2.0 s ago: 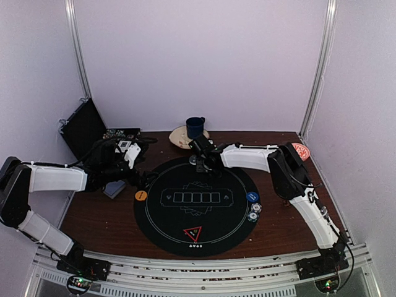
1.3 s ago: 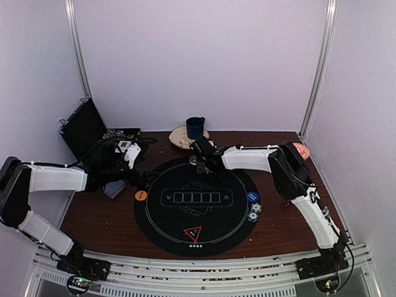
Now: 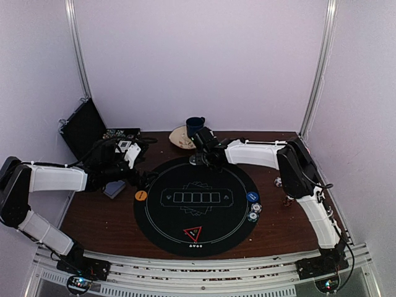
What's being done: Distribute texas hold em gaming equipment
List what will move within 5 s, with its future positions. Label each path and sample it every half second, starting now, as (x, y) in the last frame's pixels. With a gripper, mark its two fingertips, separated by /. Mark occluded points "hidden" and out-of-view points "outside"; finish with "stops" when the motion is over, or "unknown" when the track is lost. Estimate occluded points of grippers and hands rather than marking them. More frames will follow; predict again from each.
right gripper: (197, 163)/(197, 157) (204, 164)/(204, 157) (203, 163)/(203, 156) (202, 163)/(202, 155) (202, 160)/(202, 150) (211, 155)/(211, 143) (245, 161)/(247, 149) (276, 176)/(278, 165) (283, 183)/(285, 172) (289, 187)/(290, 177) (287, 186)/(289, 177)

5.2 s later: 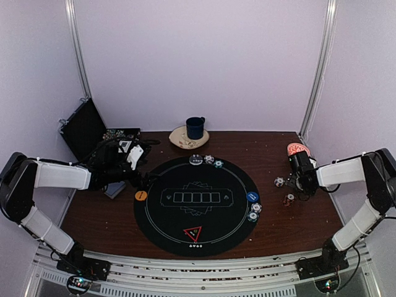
left gripper: (148, 189)/(161, 176) (148, 189)/(161, 176) (148, 189)/(161, 176) (148, 189)/(161, 176) (148, 189)/(161, 176) (148, 188)/(160, 176) (148, 187)/(159, 174) (140, 179)/(152, 167) (132, 171)/(143, 157) (131, 170)/(142, 156) (134, 171)/(146, 158)
right gripper: (287, 186)/(289, 178) (287, 186)/(289, 179) (288, 187)/(290, 180) (288, 187)/(290, 180) (288, 187)/(290, 180) (282, 183)/(284, 176) (274, 178)/(275, 171) (232, 169)/(232, 162) (178, 183)/(177, 176) (171, 187)/(170, 179) (175, 191)/(172, 178)

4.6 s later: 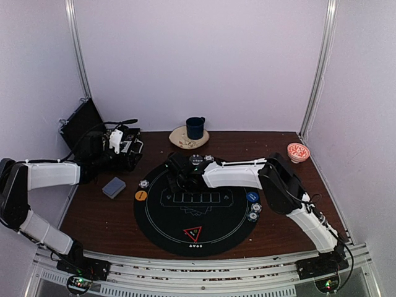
green and white chip stack: hidden (177, 182) (177, 182) (177, 182) (177, 182) (177, 182) (176, 182) (175, 181) (174, 181) (164, 174) (157, 174)
left gripper: (131, 170)/(142, 156) (134, 171)/(146, 158) (158, 181)/(170, 175) (168, 187)/(179, 180) (170, 187)/(181, 180) (172, 186)/(181, 180) (173, 185)/(179, 179) (172, 185)/(178, 179) (170, 184)/(177, 178) (161, 177)/(168, 171) (154, 177)/(161, 172)
right gripper: (171, 187)/(170, 179) (176, 192)/(173, 178) (220, 191)/(217, 175) (228, 190)/(226, 174) (228, 190)/(227, 174) (229, 189)/(228, 173) stops

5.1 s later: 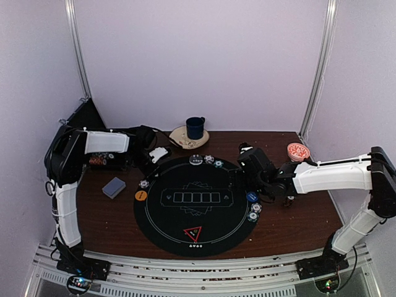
left gripper: (152, 178)/(159, 173) (148, 178)/(155, 173) (147, 179)/(154, 174) (146, 180)/(154, 174) (145, 176)/(155, 169) (144, 169)/(155, 161) (143, 164)/(156, 155) (142, 174)/(156, 164) (141, 184)/(156, 173) (141, 189)/(156, 178) (142, 189)/(156, 178)
right gripper: (231, 188)/(230, 172) (231, 188)/(230, 172) (230, 189)/(229, 173) (230, 189)/(229, 173) (234, 188)/(233, 171) (240, 186)/(240, 170) (246, 184)/(247, 168) (260, 191)/(261, 176) (274, 198)/(274, 184) (281, 202)/(282, 190) (281, 203)/(283, 193)

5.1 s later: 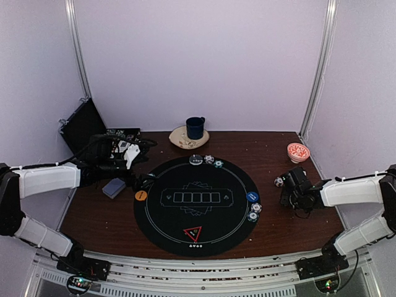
right gripper: (281, 204)/(283, 193) (281, 203)/(283, 195) (282, 203)/(283, 196) (282, 203)/(283, 196) (282, 201)/(283, 193) (270, 202)/(271, 194) (252, 209)/(252, 201) (234, 216)/(233, 209) (239, 225)/(237, 218) (243, 230)/(241, 223) (242, 231)/(240, 223)

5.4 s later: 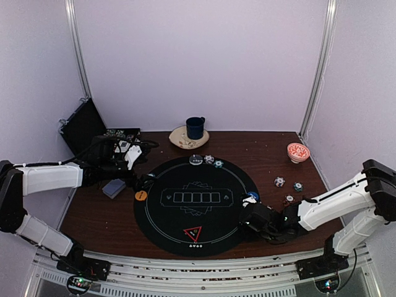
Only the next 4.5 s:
right gripper: (241, 231)/(239, 222) (253, 223)/(252, 212) (264, 216)/(264, 202) (265, 214)/(265, 200) (262, 213)/(262, 202) (261, 214)/(260, 204) stops

